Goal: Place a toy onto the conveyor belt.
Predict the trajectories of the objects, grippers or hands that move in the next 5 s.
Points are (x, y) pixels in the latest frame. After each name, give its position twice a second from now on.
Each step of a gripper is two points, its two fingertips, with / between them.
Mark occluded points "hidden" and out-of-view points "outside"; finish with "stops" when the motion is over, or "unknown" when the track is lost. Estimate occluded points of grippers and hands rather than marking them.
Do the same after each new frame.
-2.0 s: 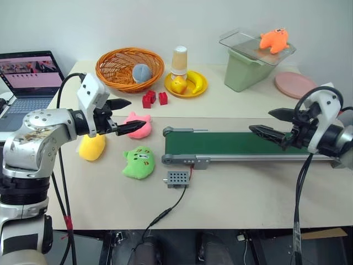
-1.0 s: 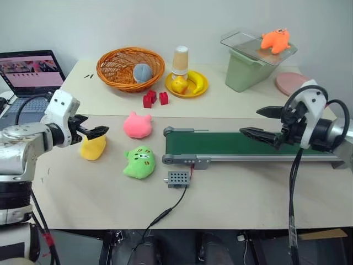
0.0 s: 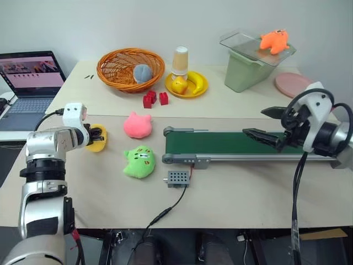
yellow plush toy: (95, 138) (131, 109) (175, 80) (179, 85) (184, 92) (185, 96) (184, 98) (189, 100) (191, 101) (193, 105) (198, 113)
left gripper: (98, 131)/(104, 136) (132, 102)/(137, 103) (173, 72)/(177, 67) (178, 77)/(182, 73) (183, 84)/(187, 80) (183, 88)/(187, 84) (183, 90)/(187, 86) (187, 91)/(192, 88) (187, 93)/(194, 87) (181, 99)/(191, 92) (176, 109)/(185, 111)
right gripper: (260, 112)/(242, 130) (251, 108)/(231, 120) (238, 103)/(217, 107) (219, 102)/(199, 103) (200, 104)/(181, 103) (196, 103)/(177, 103) (195, 103)/(176, 104) (200, 103)/(181, 105) (196, 104)/(187, 105) (198, 107)/(195, 110) (205, 114)/(205, 121)

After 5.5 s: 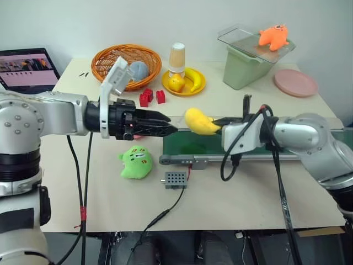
yellow plush toy: (202, 122) (206, 132) (210, 134) (238, 134) (280, 138) (311, 139) (342, 140) hidden hidden hidden hidden
green plush toy: (138, 162) (138, 162) (138, 162) (138, 162) (138, 162) (138, 162) (138, 162) (138, 162) (137, 163) (140, 128) (169, 132)
left gripper: (171, 120)/(178, 130) (153, 140)/(157, 155) (151, 129)/(157, 145) (153, 131)/(158, 146) (144, 118)/(149, 133) (136, 128)/(143, 143) (133, 149)/(140, 162) (134, 155)/(138, 166) (132, 160)/(135, 163) (134, 126)/(137, 129) (162, 127)/(165, 131)
right gripper: (212, 121)/(216, 131) (212, 131)/(216, 135) (212, 131)/(217, 146) (214, 125)/(217, 152) (215, 99)/(207, 129) (224, 100)/(213, 121) (231, 104)/(217, 120) (233, 104)/(218, 120) (236, 100)/(220, 116) (232, 111)/(218, 126) (237, 116)/(224, 134)

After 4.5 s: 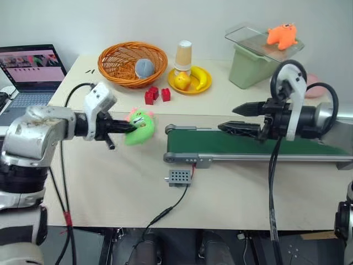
green plush toy: (140, 128) (169, 132) (193, 135) (192, 141) (198, 141) (230, 141) (266, 142) (303, 144) (333, 143) hidden hidden
pink plush toy: (137, 125) (137, 125) (137, 125) hidden (137, 125) (137, 125) (137, 125) (137, 125) (139, 124) (142, 111) (151, 90)
left gripper: (134, 126)/(137, 129) (162, 127)/(165, 131) (186, 129)/(190, 134) (185, 130)/(189, 141) (186, 112)/(195, 131) (174, 100)/(186, 118) (129, 100)/(145, 117) (129, 108)/(146, 119) (136, 114)/(149, 122) (142, 105)/(151, 109) (152, 85)/(158, 86)
right gripper: (232, 111)/(218, 126) (237, 116)/(224, 134) (245, 118)/(230, 139) (249, 115)/(234, 138) (250, 114)/(235, 137) (246, 114)/(231, 136) (228, 112)/(216, 134) (224, 108)/(212, 129) (232, 106)/(217, 127) stops

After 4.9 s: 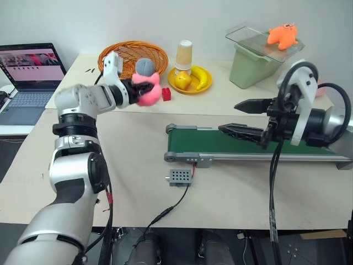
pink plush toy: (147, 89) (166, 93) (185, 96) (196, 100) (196, 100) (196, 98) (196, 95) (231, 83) (222, 110) (215, 127) (216, 134)
left gripper: (148, 84)/(154, 86) (168, 87)/(174, 87) (188, 90)/(193, 89) (200, 93)/(205, 92) (200, 94)/(205, 92) (199, 91)/(204, 89) (193, 87)/(207, 82) (164, 90)/(176, 90) (164, 111)/(173, 120) (165, 121)/(173, 133) (167, 123)/(174, 137)
right gripper: (234, 107)/(218, 128) (225, 106)/(212, 118) (216, 105)/(207, 109) (209, 104)/(202, 103) (205, 101)/(198, 99) (206, 99)/(202, 97) (207, 97)/(204, 96) (244, 84)/(240, 82) (231, 107)/(229, 111) (221, 125)/(220, 132) (220, 137)/(217, 148)

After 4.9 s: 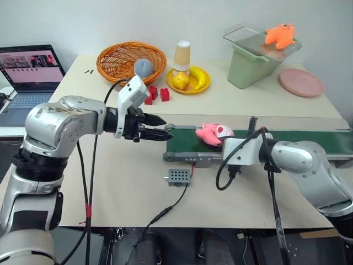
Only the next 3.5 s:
pink plush toy: (215, 135) (222, 132) hidden (298, 134) hidden hidden hidden hidden
left gripper: (167, 123)/(174, 136) (167, 125)/(174, 139) (169, 124)/(175, 139) (165, 121)/(171, 137) (157, 114)/(165, 130) (156, 112)/(164, 129) (158, 108)/(167, 125) (157, 107)/(166, 124)
right gripper: (219, 137)/(217, 146) (222, 136)/(214, 156) (222, 122)/(212, 148) (247, 115)/(232, 136) (265, 111)/(247, 127) (265, 97)/(247, 112) (269, 91)/(250, 105) (268, 92)/(249, 105)

